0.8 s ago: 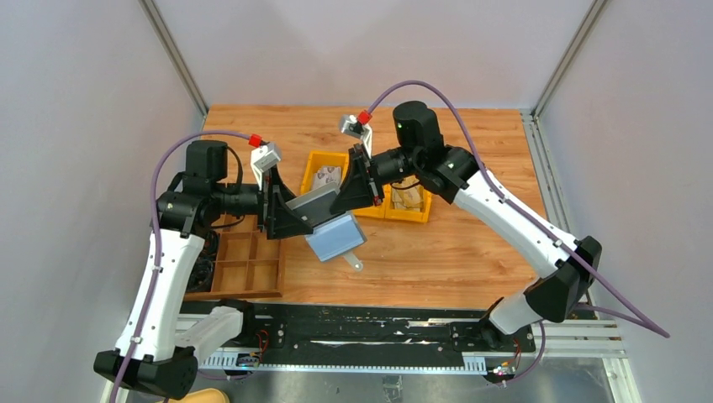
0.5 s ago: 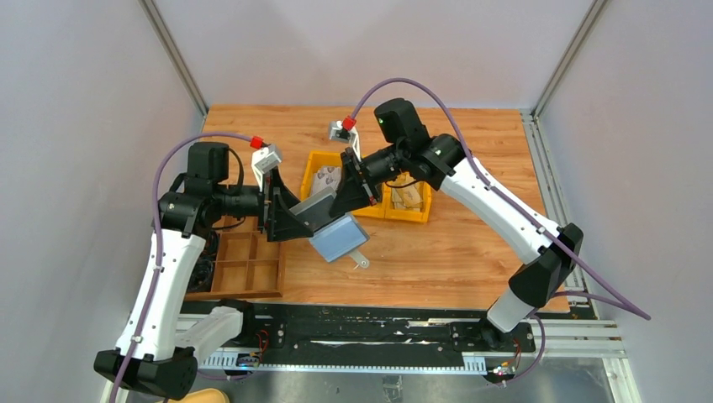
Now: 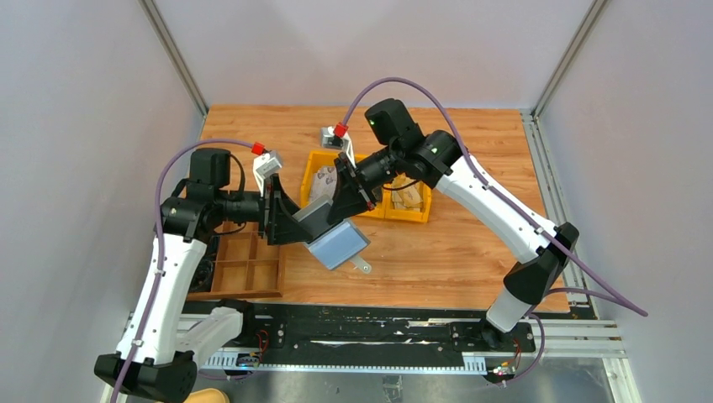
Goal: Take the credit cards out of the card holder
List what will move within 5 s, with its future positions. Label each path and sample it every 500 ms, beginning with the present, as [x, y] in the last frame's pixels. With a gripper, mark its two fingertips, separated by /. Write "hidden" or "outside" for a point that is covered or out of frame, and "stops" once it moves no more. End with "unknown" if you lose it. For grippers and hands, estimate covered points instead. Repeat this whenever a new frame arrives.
blue-grey card holder: [329, 233] [328, 240] [321, 226] [321, 197] [327, 188] [326, 187] [324, 186] [325, 199] [326, 213] [327, 230] [328, 251]
black credit card: [316, 218] [313, 227] [311, 215] [312, 189] [316, 181] [317, 181] [319, 182] [335, 179] [353, 174] [367, 175] [372, 186]
robot's left gripper: [311, 221]/[314, 235] [310, 224]/[312, 237] [312, 223]/[312, 224] [312, 192]/[313, 192] [318, 183]/[318, 183] [317, 178]/[318, 179] [314, 175]/[315, 176] [306, 170]/[307, 170] [302, 175]/[303, 176] [331, 224]/[331, 224] [332, 242]/[333, 243]
robot's right gripper: [327, 220]/[327, 220] [322, 228]/[322, 228] [325, 210]/[327, 198] [328, 193]/[329, 191] [323, 184]/[322, 184] [323, 182]/[323, 182] [325, 185]/[325, 185] [331, 187]/[331, 187] [354, 183]/[354, 183] [377, 176]/[377, 176] [376, 186]/[376, 186]

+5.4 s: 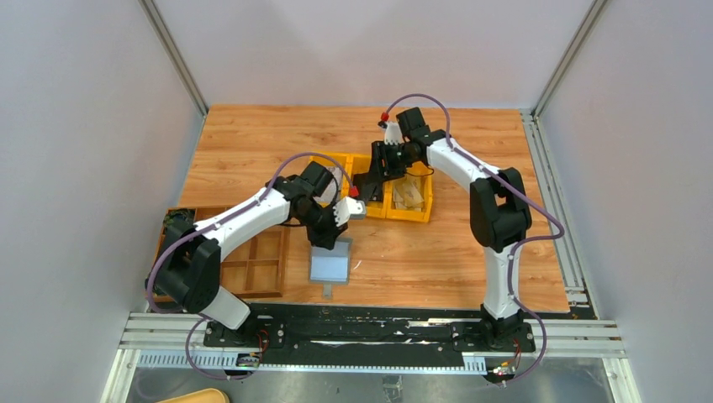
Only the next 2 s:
robot's left gripper: [333, 243]/[334, 248] [316, 202]/[328, 230] [258, 207]/[285, 218] [249, 191]/[279, 195] [245, 191]/[276, 194]
robot's right gripper: [367, 181]/[377, 181] [391, 177]/[413, 173] [484, 197]/[517, 206] [489, 211]/[520, 221] [477, 202]/[509, 207]

